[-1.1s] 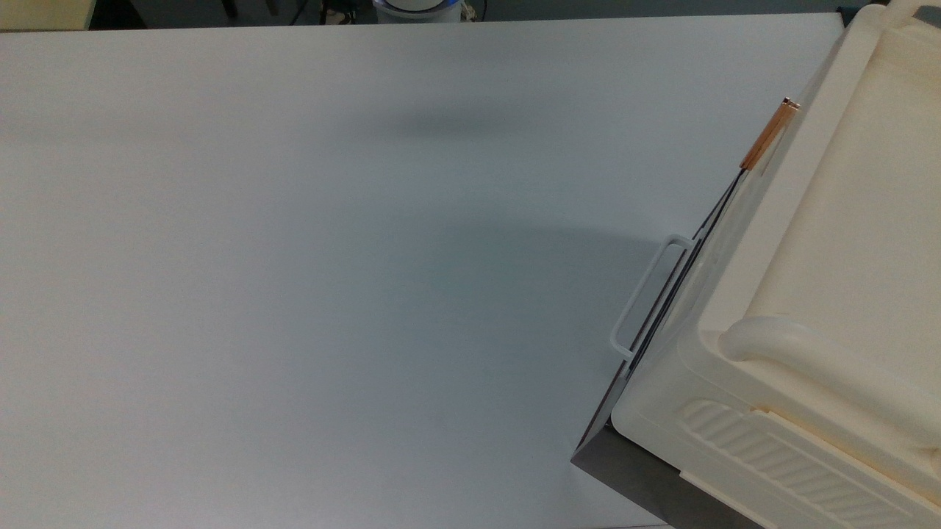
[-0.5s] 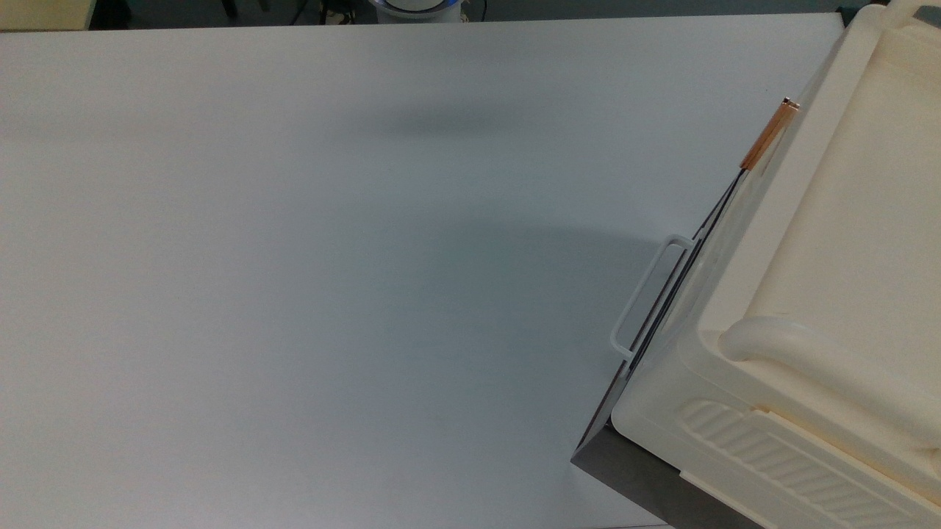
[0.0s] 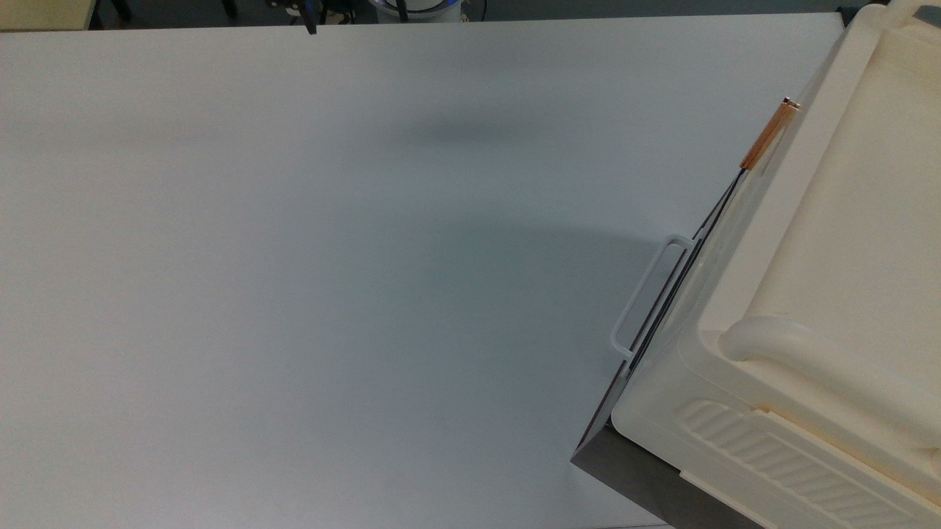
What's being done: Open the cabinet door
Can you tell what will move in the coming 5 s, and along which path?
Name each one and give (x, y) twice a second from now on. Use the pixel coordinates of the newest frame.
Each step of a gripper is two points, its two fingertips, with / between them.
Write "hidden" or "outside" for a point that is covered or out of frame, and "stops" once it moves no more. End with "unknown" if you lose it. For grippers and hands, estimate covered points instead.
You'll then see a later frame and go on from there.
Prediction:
cream cabinet door with copper handle: (738, 215) (738, 215) (738, 215) (738, 215) (738, 215) (738, 215) (738, 215) (716, 216) (678, 219) (668, 219) (694, 222)
gripper: (320, 30)/(403, 19) (370, 114)/(450, 97) (486, 145)/(557, 106) (611, 152)/(669, 111) (726, 122)/(772, 79) (751, 148)/(778, 123) (765, 139)/(774, 130) (740, 129)/(748, 121) (651, 110)/(658, 102) (467, 106)/(502, 78) (327, 101)/(401, 60)

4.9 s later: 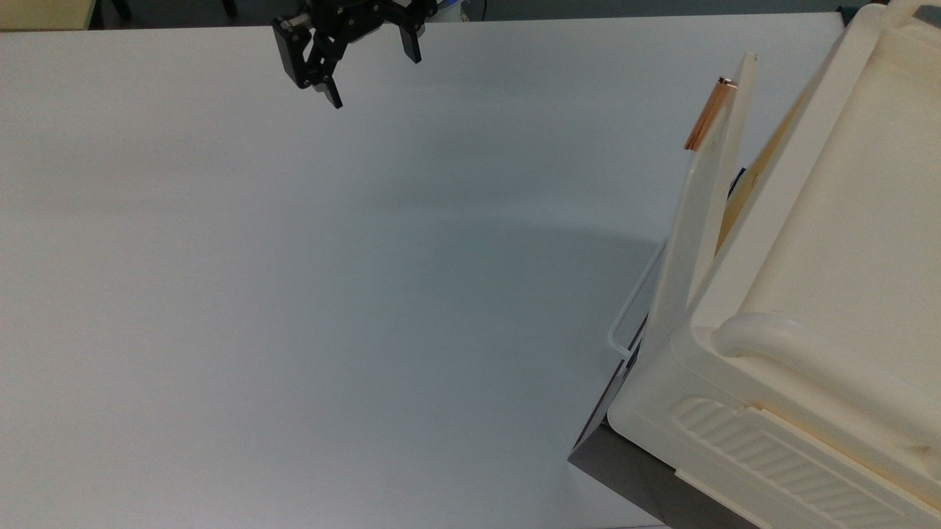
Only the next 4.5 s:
cream cabinet door with copper handle: (695, 222) (691, 221) (688, 220) (687, 219) (684, 219) (682, 219) (632, 221) (551, 251) (515, 305) (512, 305)
gripper: (342, 102)/(413, 61) (294, 86)/(376, 61) (424, 74)/(509, 45) (635, 66)/(726, 28) (675, 64)/(765, 27) (656, 108)/(744, 79) (536, 132)/(631, 118) (375, 122)/(480, 124) (434, 68)/(528, 58) (348, 8)/(432, 11)

